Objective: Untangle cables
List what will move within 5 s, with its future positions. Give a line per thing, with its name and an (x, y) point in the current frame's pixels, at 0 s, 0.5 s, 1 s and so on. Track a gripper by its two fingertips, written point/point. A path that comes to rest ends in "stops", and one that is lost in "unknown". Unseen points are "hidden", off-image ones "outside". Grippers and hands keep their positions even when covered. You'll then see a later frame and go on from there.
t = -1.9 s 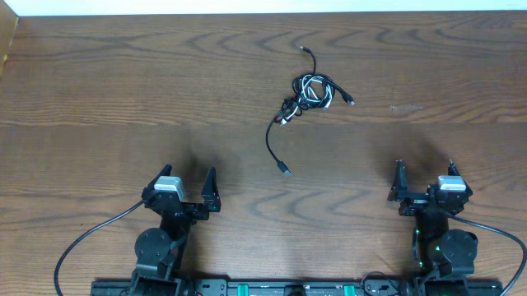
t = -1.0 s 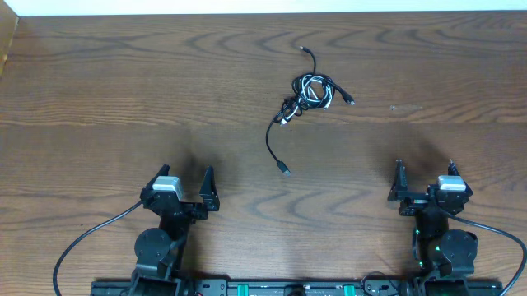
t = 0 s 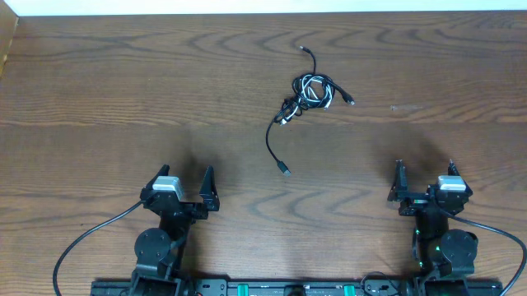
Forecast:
left gripper: (166, 164)/(211, 166) (166, 164)/(211, 166) (166, 164)/(211, 166) (167, 165)/(211, 166) (168, 166)/(212, 168) (171, 171)/(215, 172) (172, 167)/(215, 167) (173, 165)/(215, 166) (173, 162)/(214, 163) (173, 158)/(214, 159) (180, 156)/(219, 157)

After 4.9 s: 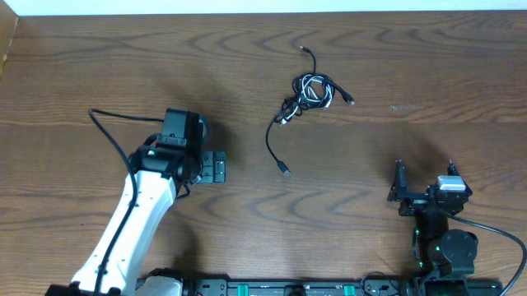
left gripper: (179, 156)/(218, 158) (184, 154)/(223, 155) (184, 155)/(223, 156) (185, 144)/(225, 146) (188, 138)/(227, 140) (191, 135)/(229, 137) stops

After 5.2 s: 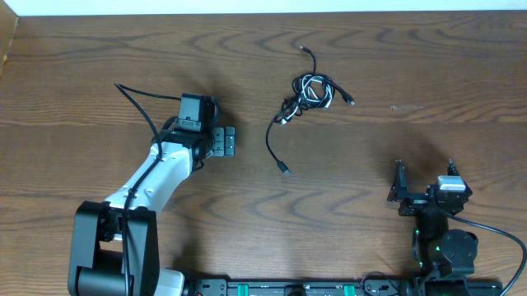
left gripper: (192, 131)/(229, 132) (196, 130)/(233, 132) (218, 130)/(254, 138) (218, 129)/(254, 137) (218, 129)/(254, 137) (218, 129)/(254, 137) (218, 129)/(254, 137) (218, 130)/(254, 138) (217, 132)/(254, 141) (217, 132)/(254, 141) (231, 120)/(266, 130)

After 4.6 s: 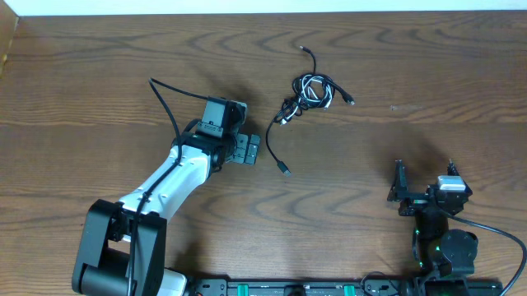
black cable: (306, 99) (306, 99) (306, 99) (306, 99) (306, 99) (306, 100) (300, 91) (302, 103) (310, 111) (322, 127) (325, 146)
white cable: (310, 95) (310, 95) (310, 95) (310, 95) (310, 95) (309, 95) (305, 87) (305, 98) (310, 109) (320, 126) (321, 143)
left gripper: (217, 132)/(254, 141) (235, 117)/(270, 128) (251, 102)/(285, 115) (264, 88)/(297, 100) (276, 98)/(296, 107) (284, 103)/(292, 107) (288, 87)/(293, 90) (294, 84)/(297, 88) (302, 95)/(305, 99) (311, 113)/(312, 118) (313, 130)/(313, 135)
right gripper: (399, 160)/(450, 160) (399, 160)/(450, 160) (399, 160)/(450, 160) (399, 160)/(450, 160) (399, 160)/(450, 160) (399, 160)/(450, 160) (399, 160)/(450, 160) (391, 161)/(442, 155) (373, 154)/(421, 138) (359, 130)/(388, 116) (346, 126)/(353, 116)

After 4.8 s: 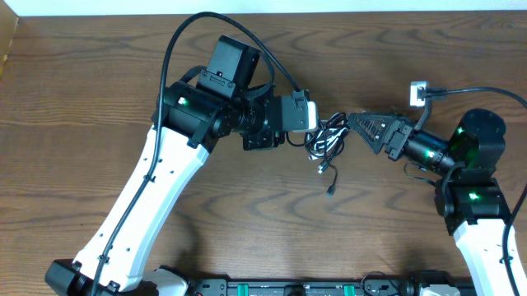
black cable: (327, 141) (323, 153) (319, 164) (320, 173) (338, 171) (342, 161) (348, 132) (348, 112) (349, 107) (352, 107) (351, 100)
white cable: (323, 139) (319, 150) (315, 160) (316, 168) (338, 167) (339, 153) (341, 130) (345, 111) (346, 103) (346, 103) (344, 97)
left gripper: (314, 127)/(314, 132) (313, 135)/(313, 140) (312, 144)/(311, 149) (313, 150)/(312, 155) (322, 150)/(322, 155) (323, 150)/(322, 155) (320, 117)/(312, 168) (318, 83)/(331, 120) (332, 83)/(344, 110) (333, 90)/(337, 96) (329, 83)/(333, 89)
right gripper: (348, 119)/(352, 114) (344, 136)/(354, 119) (341, 152)/(355, 123) (339, 167)/(355, 127) (343, 174)/(350, 128) (355, 148)/(357, 141) (360, 129)/(361, 122) (355, 119)/(359, 112) (346, 120)/(351, 113) (342, 118)/(347, 113) (338, 128)/(362, 109)

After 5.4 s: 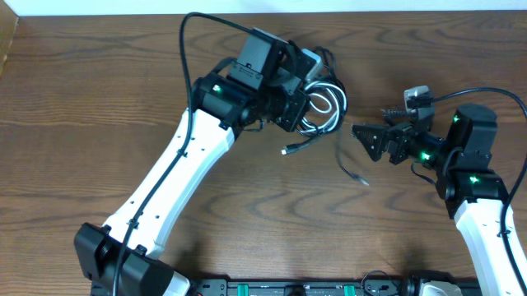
black cable: (326, 107) (327, 116) (329, 119) (322, 111) (322, 112) (328, 114) (336, 117) (338, 124) (333, 132) (326, 138) (318, 142)
white cable: (322, 108) (325, 120) (327, 124) (321, 117) (322, 117) (327, 120) (335, 123) (338, 128) (335, 134) (330, 138) (324, 142)
left gripper: (309, 93)/(312, 99) (312, 105)/(315, 112) (314, 110)/(317, 116) (307, 103)/(310, 110) (308, 104)/(310, 111) (312, 107)/(315, 113) (319, 109)/(322, 115) (322, 114)/(324, 120) (318, 119)/(320, 125) (314, 123)/(316, 129) (310, 126)/(312, 131)
right gripper: (352, 127)/(382, 111) (355, 117)/(379, 107) (353, 121)/(371, 104) (348, 128)/(366, 104) (349, 126)/(370, 106) (351, 122)/(375, 105) (350, 123)/(367, 101) (350, 124)/(359, 106) (352, 124)/(357, 116) (354, 124)/(358, 121) (358, 125)/(361, 122)

